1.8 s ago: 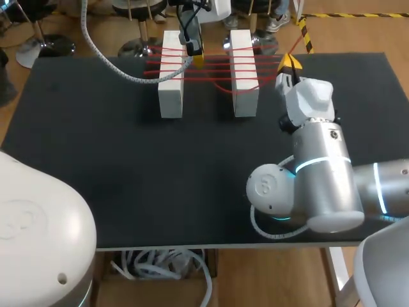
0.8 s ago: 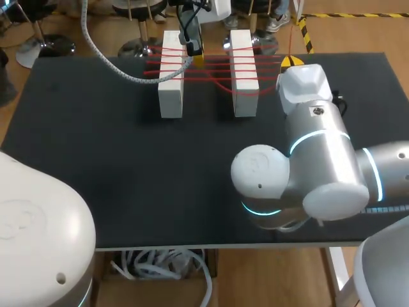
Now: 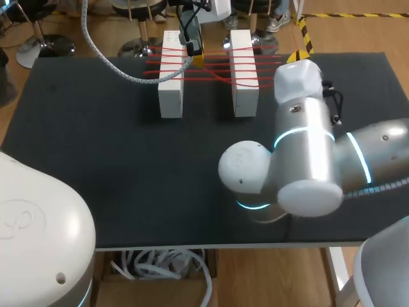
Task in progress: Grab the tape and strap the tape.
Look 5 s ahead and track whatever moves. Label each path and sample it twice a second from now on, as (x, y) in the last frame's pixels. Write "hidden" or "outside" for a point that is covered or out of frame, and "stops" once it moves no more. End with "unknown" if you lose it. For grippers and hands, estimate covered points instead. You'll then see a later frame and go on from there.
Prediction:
red cable tie: (259, 80) (257, 79) (258, 79) (257, 79) (253, 80) (249, 81) (244, 82) (239, 82) (235, 82) stops
robot's right gripper: (300, 55) (296, 59) (297, 61) (297, 60) (289, 64) (273, 71) (259, 63) (248, 67) (242, 65) (237, 66) (234, 67)

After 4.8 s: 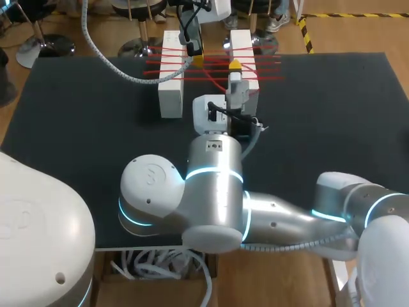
robot's right gripper: (235, 66) (234, 67) (235, 66) (236, 67) (234, 69) (230, 68) (228, 62) (225, 59) (223, 55) (226, 59) (223, 64)

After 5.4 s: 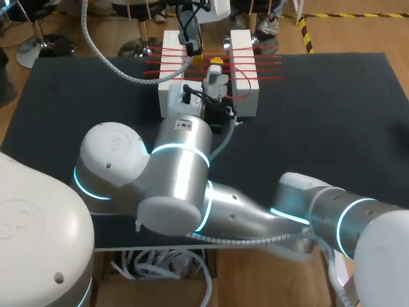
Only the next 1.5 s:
red cable tie: (225, 83) (226, 77) (227, 77) (208, 76)
robot's left gripper: (199, 58) (200, 58) (200, 58) (169, 62)
robot's right gripper: (216, 64) (217, 60) (238, 63) (254, 55)

